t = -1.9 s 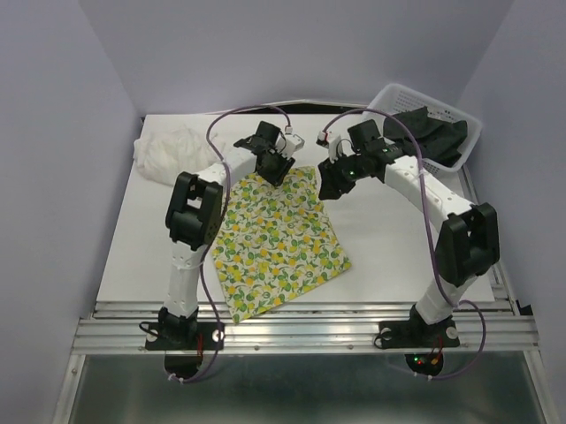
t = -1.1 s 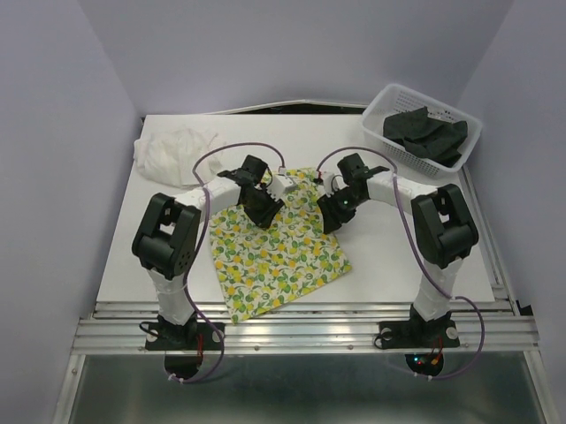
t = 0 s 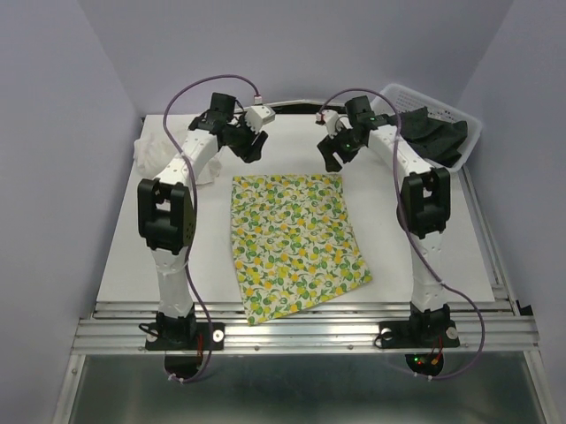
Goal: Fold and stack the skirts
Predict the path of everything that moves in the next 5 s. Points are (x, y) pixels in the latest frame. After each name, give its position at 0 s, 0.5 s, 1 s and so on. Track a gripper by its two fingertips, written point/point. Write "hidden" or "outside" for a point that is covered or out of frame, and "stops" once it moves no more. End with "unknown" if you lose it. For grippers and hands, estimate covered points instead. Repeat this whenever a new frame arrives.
lemon-print skirt: (294, 243) (294, 243) (294, 243) (295, 239) (295, 218) (293, 194) (297, 199) (299, 202) (307, 199) (314, 197) (316, 204)
robot's left gripper: (252, 148)/(262, 158) (239, 169)/(247, 177) (238, 175)/(242, 179) (240, 176)/(240, 176) (239, 155)/(239, 155) (230, 138)/(230, 138) (251, 230)/(251, 230) (254, 217)/(254, 217) (243, 157)/(243, 157) (277, 225)/(277, 225) (263, 208)/(263, 208)
robot's right gripper: (327, 169)/(339, 156) (328, 177)/(336, 167) (330, 180)/(335, 172) (333, 173)/(333, 173) (337, 153)/(337, 153) (347, 132)/(347, 132) (349, 201)/(349, 201) (347, 173)/(347, 173) (334, 113)/(334, 113) (355, 172)/(355, 172) (356, 158)/(356, 158)

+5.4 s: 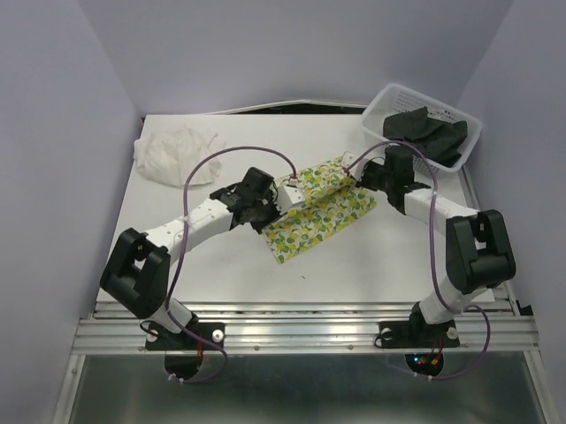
lemon-print skirt: (317, 208) (309, 216) (306, 216) (305, 216) (304, 216) (302, 215) (302, 215) (301, 216) (301, 217) (303, 219) (305, 219)
robot's left gripper: (270, 222)/(270, 222) (262, 234)/(267, 244) (292, 188)/(297, 196) (328, 202)/(333, 210) (344, 197)/(350, 207) (344, 204)/(346, 209) (344, 208)/(344, 208) (351, 212)/(351, 212) (348, 219)/(350, 222) (336, 177)/(349, 194) (276, 216)/(285, 228)
robot's right gripper: (359, 170)/(359, 170) (359, 209)/(363, 195) (372, 172)/(381, 168) (367, 202)/(367, 202) (359, 213)/(359, 213) (357, 213)/(357, 213) (357, 213)/(357, 213) (357, 214)/(357, 214) (357, 215)/(357, 215) (369, 205)/(370, 206) (355, 175)/(359, 176)

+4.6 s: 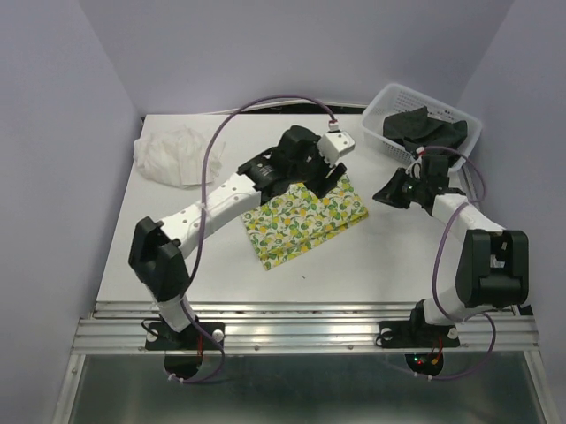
lemon-print skirt: (303, 219) (305, 219) (304, 217) (301, 205) (302, 210) (302, 219) (301, 223) stops
robot's left gripper: (323, 169)/(337, 186) (272, 224)/(281, 235) (270, 225)/(277, 233) (260, 173)/(272, 182) (256, 202)/(264, 207) (261, 203)/(263, 204) (252, 184)/(256, 186) (275, 193)/(285, 210) (300, 272)/(302, 292) (303, 274)/(304, 284) (303, 276)/(303, 276)
robot's right gripper: (373, 196)/(375, 197) (347, 184)/(351, 184) (349, 209)/(352, 208) (315, 244)/(320, 242) (326, 184)/(332, 183) (330, 221)/(336, 221) (313, 210)/(318, 210) (298, 219)/(301, 220) (299, 227)/(302, 228) stops

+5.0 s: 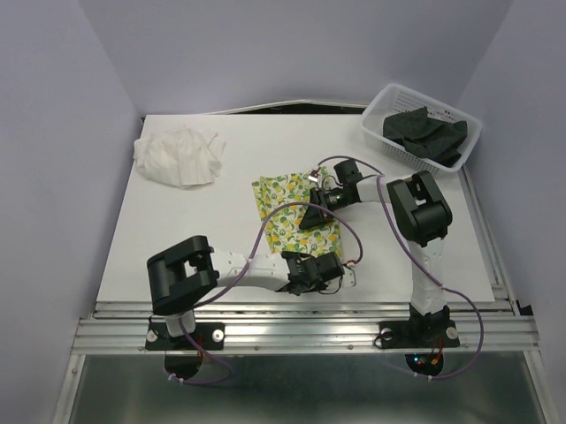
lemon-print skirt: (300, 224) (300, 226) (300, 227) (300, 228) (302, 229) (310, 236) (311, 242) (309, 252) stops
robot's left gripper: (303, 276)/(303, 276) (306, 261)/(306, 261) (306, 270)/(308, 285) (309, 278)/(309, 278) (316, 269)/(316, 269) (319, 260)/(319, 260) (319, 265)/(319, 265) (309, 275)/(309, 275) (304, 253)/(304, 253) (294, 237)/(294, 237) (292, 251)/(292, 251)
robot's right gripper: (300, 229)/(302, 229) (301, 230)/(303, 231) (302, 232)/(304, 232) (302, 233)/(304, 233) (305, 237)/(306, 237) (309, 238)/(311, 238) (289, 231)/(291, 230) (279, 244)/(281, 243) (282, 253)/(285, 252) (284, 257)/(286, 257) (278, 243)/(282, 241)

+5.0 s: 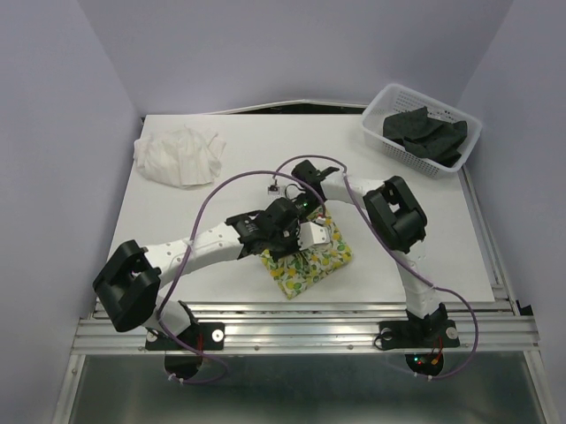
lemon-print skirt: (305, 253) (306, 252) (299, 251) (296, 250) (294, 250) (294, 250) (297, 248) (297, 249) (299, 249) (306, 243) (308, 240)
robot's left gripper: (292, 250)/(292, 250) (294, 255)/(294, 255) (293, 235)/(293, 235) (287, 227)/(287, 227) (283, 231)/(283, 231) (284, 234)/(284, 234) (288, 227)/(290, 231) stops
robot's right gripper: (279, 245)/(282, 243) (279, 199)/(283, 196) (286, 221)/(286, 221) (286, 227)/(286, 227) (287, 228)/(287, 228) (300, 204)/(301, 204) (341, 173)/(351, 169) (317, 255)/(328, 237) (326, 239)/(328, 237) (335, 227)/(346, 226) (336, 206)/(341, 205)

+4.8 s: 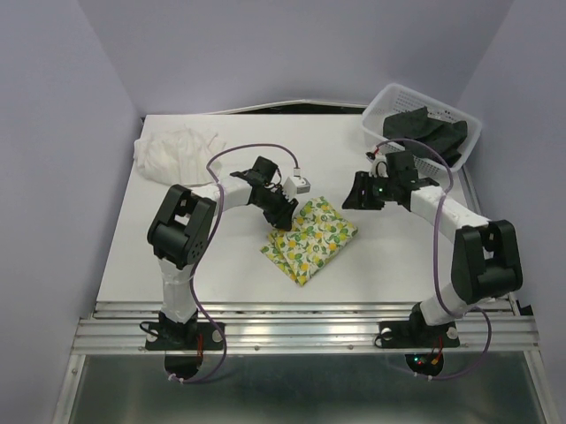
lemon-print skirt: (309, 240) (306, 239) (302, 235) (297, 229) (297, 229) (304, 213) stops
robot's left gripper: (287, 227)/(290, 231) (287, 226)/(290, 230) (284, 215)/(288, 219) (253, 163)/(273, 178) (225, 184)/(249, 195) (225, 203)/(247, 206) (214, 197)/(235, 194) (215, 196)/(235, 193) (216, 195)/(236, 193) (217, 197)/(236, 194) (233, 217)/(251, 212)
robot's right gripper: (342, 207)/(351, 207) (328, 235)/(331, 235) (323, 240)/(327, 243) (304, 190)/(309, 191) (304, 204)/(310, 206) (307, 176)/(317, 174) (260, 192)/(272, 186) (270, 204)/(279, 199) (266, 204)/(277, 198) (268, 205)/(272, 203) (266, 205)/(266, 205)

